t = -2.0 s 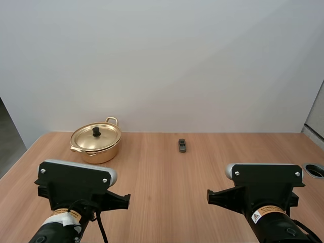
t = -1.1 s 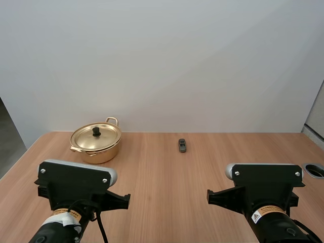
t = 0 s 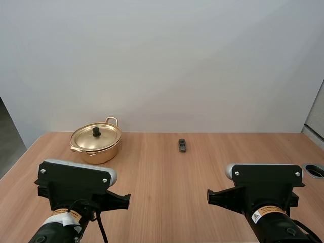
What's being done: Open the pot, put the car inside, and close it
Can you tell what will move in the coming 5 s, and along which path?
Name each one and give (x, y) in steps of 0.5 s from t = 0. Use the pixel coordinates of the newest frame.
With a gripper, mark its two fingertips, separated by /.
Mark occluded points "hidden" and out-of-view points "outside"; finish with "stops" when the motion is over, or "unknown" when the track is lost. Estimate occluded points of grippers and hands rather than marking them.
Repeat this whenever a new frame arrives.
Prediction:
robot's left gripper: (101, 173)/(101, 173) (100, 173)/(100, 173) (104, 162)/(104, 162) (79, 105)/(79, 105) (63, 83)/(63, 83) (42, 67)/(73, 73) (87, 90)/(112, 90) (85, 96)/(108, 100) (86, 105)/(109, 105) (90, 123)/(111, 122) (91, 125)/(111, 126)
robot's right gripper: (240, 180)/(240, 180) (238, 177)/(238, 177) (243, 146)/(243, 146) (251, 97)/(251, 97) (251, 63)/(251, 63) (201, 69)/(221, 65) (168, 69)/(190, 67) (168, 83)/(191, 80) (181, 95)/(203, 89) (202, 93)/(225, 88) (200, 92)/(223, 88)

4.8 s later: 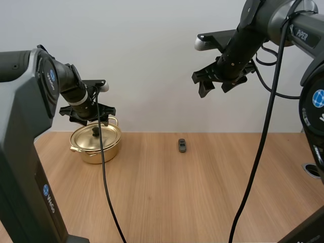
gold pot lid with black knob: (96, 136) (96, 136) (93, 119) (88, 95) (77, 65) (66, 35) (60, 17) (60, 17) (59, 18) (57, 16) (38, 1)
small dark toy car: (182, 145) (182, 145) (182, 145) (182, 145) (182, 145) (182, 145) (182, 145) (182, 145) (179, 146) (172, 137) (150, 123)
robot's left gripper: (90, 123)/(110, 124) (92, 130)/(112, 131) (98, 130)/(105, 130) (91, 82)/(99, 83) (66, 5)/(79, 8) outside outside/(74, 1) outside/(75, 1) outside/(74, 1) outside outside
robot's right gripper: (201, 93)/(224, 88) (198, 92)/(221, 88) (197, 91)/(220, 88) (192, 95)/(214, 92) (185, 117)/(204, 116) (176, 131)/(193, 129) (180, 140)/(197, 136) (179, 148)/(196, 145) (171, 151)/(182, 148) (169, 139)/(177, 137) (146, 123)/(153, 121)

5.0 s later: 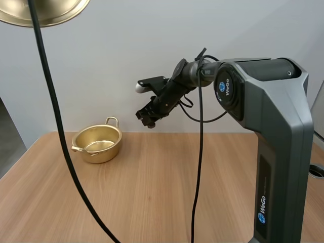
gold pot lid with black knob: (36, 0) (35, 0) (33, 0) (33, 0) (33, 0) (33, 0) (33, 0) (35, 4) (42, 20) (63, 60) (83, 100)
small dark toy car: (149, 123) (122, 122) (101, 125) (98, 134) (98, 140) (98, 140) (100, 145) stops
robot's left gripper: outside outside outside outside outside outside outside outside outside/(53, 1) (76, 74)/(86, 76) (91, 100)/(99, 101)
robot's right gripper: (144, 123)/(151, 121) (118, 124)/(125, 120) (97, 125)/(103, 120) (93, 134)/(99, 129) (93, 139)/(99, 134) (90, 138)/(103, 130) (88, 129)/(103, 119) (90, 120)/(105, 109) (145, 95)/(145, 95) (199, 35)/(199, 35) outside

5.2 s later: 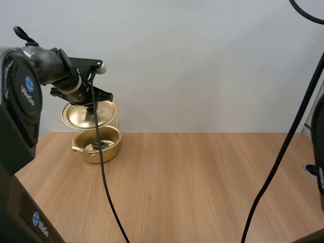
gold pot lid with black knob: (90, 113) (94, 122) (97, 131) (98, 134) stops
robot's left gripper: (91, 102)/(100, 103) (97, 114)/(105, 115) (100, 124)/(107, 125) (101, 130)/(108, 131) (102, 133)/(109, 134) (88, 127)/(107, 132) (80, 94)/(100, 102) (80, 75)/(81, 75) (72, 45)/(72, 45) (93, 65)/(93, 65) (85, 94)/(85, 94)
robot's right gripper: outside outside outside outside outside outside outside outside (255, 37)/(255, 37) (236, 75)/(236, 75) (230, 89)/(230, 89)

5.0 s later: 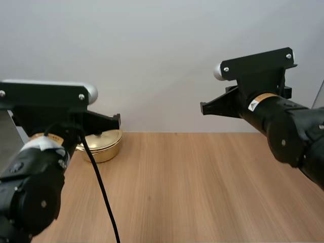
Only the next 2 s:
robot's left gripper: (85, 94)/(85, 94) (97, 158)/(97, 158) (97, 172)/(97, 172) stops
robot's right gripper: (230, 89)/(230, 89) (239, 149)/(239, 149) (235, 179)/(235, 179) stops

